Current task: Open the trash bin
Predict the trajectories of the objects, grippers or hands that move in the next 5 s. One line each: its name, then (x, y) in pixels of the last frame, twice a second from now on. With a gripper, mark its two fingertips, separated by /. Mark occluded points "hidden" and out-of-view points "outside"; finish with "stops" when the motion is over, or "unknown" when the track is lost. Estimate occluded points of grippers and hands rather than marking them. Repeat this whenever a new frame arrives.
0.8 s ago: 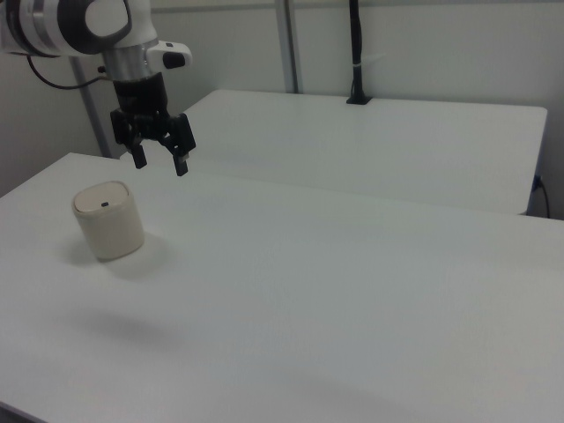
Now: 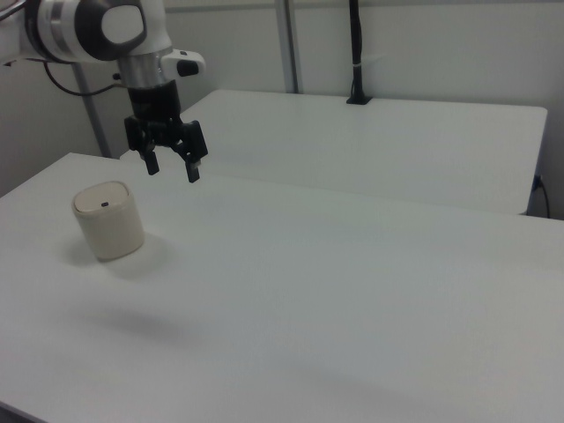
gripper: (195, 180)/(157, 174) (200, 173)/(163, 166) (203, 170)/(166, 163) (213, 174)/(177, 166) (199, 177)/(185, 175) (165, 175)/(164, 175) (111, 173)/(110, 173) (113, 193)/(112, 193) (107, 202)/(106, 202) (105, 203)/(104, 203) (109, 181)/(106, 182)

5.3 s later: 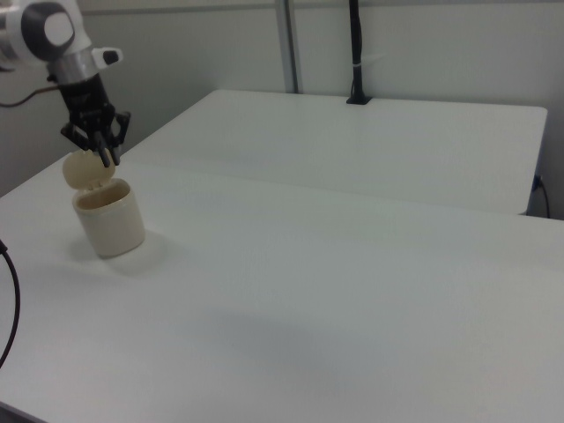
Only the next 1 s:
gripper: (118, 164)/(110, 166) (151, 157)/(113, 158) (169, 163)/(131, 160)

